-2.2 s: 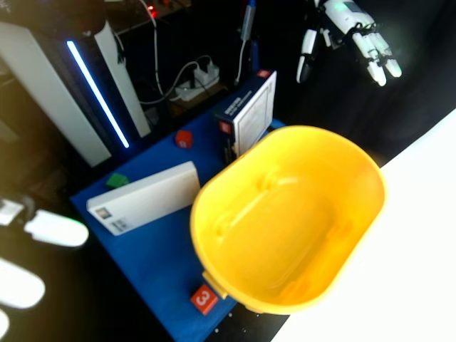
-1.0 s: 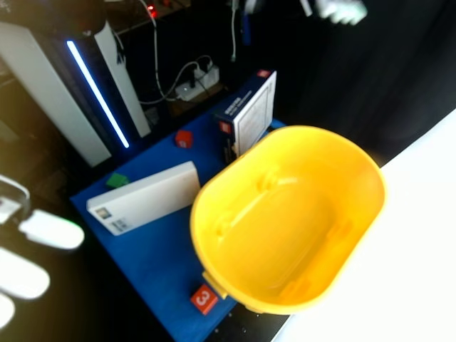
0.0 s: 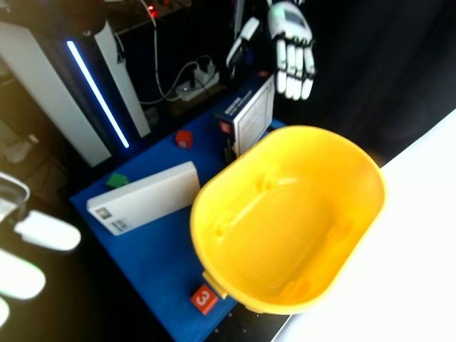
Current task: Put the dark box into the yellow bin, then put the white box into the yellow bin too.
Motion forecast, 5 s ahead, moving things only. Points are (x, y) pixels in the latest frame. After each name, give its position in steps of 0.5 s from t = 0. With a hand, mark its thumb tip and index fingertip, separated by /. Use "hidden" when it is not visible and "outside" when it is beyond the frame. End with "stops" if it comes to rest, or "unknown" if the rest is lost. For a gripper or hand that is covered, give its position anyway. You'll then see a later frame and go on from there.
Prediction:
dark calculator box: (247, 117) (247, 117) (240, 113) (253, 81) (272, 42) (287, 23) (294, 71) (300, 136) (307, 200) (311, 221) (312, 223)
left robot hand: (0, 232)/(76, 239) (0, 234)/(73, 243) (0, 235)/(73, 242) (0, 235)/(71, 243) (0, 235)/(69, 244) (0, 235)/(74, 243) (0, 235)/(74, 243) (0, 235)/(71, 243) (0, 235)/(69, 244) (0, 204)/(91, 198) (37, 165)/(129, 144)
right robot hand: (229, 66)/(281, 92) (231, 83)/(273, 111) (243, 83)/(258, 112) (260, 52)/(271, 75) (278, 15)/(292, 29) outside outside outside (282, 78)/(370, 27) (314, 62)/(423, 20) (316, 65)/(393, 35)

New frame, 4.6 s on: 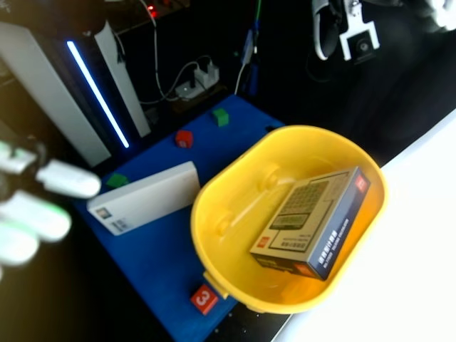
flat white box: (145, 198) (145, 198) (145, 198) (145, 198) (145, 198) (146, 198) (146, 196) (144, 194) (142, 192) (154, 173) (170, 145)
yellow bin: (288, 219) (288, 219) (288, 219) (292, 219) (297, 219) stops
left robot hand: (0, 196)/(97, 187) (46, 157)/(137, 133) (91, 174)/(175, 164) (116, 184)/(195, 182) (113, 185)/(186, 182) (113, 190)/(170, 189) (118, 193)/(156, 194) (118, 190)/(149, 195) (118, 188)/(142, 195) (128, 170)/(156, 172) (137, 150)/(173, 136)
right robot hand: (322, 58)/(436, 18) (315, 67)/(382, 39) (311, 75)/(374, 58) (308, 79)/(371, 68) (307, 79)/(371, 68) (307, 81)/(368, 73) (306, 83)/(365, 77) (307, 84)/(363, 80) (308, 85)/(361, 83) (307, 86)/(361, 84) (306, 89)/(361, 88)

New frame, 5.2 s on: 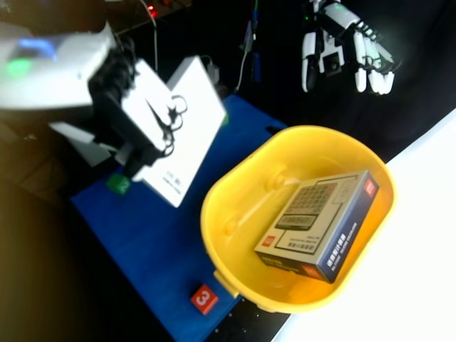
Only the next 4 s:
flat white box: (177, 133) (201, 145) (224, 158) (247, 170) (247, 170) (270, 227) stops
left robot hand: (139, 143)/(180, 120) (165, 151)/(206, 133) (191, 159)/(233, 145) (217, 167)/(260, 158) (221, 172)/(265, 161) (207, 178)/(313, 146) (188, 155)/(289, 101) (169, 132)/(264, 56) (150, 108)/(239, 11)
right robot hand: (306, 90)/(361, 90) (303, 92)/(360, 91) (300, 93)/(359, 91) (297, 95)/(358, 91) (296, 95)/(357, 92) (296, 95)/(358, 92) (289, 87)/(361, 77) (282, 78)/(363, 62) (276, 69)/(365, 47)

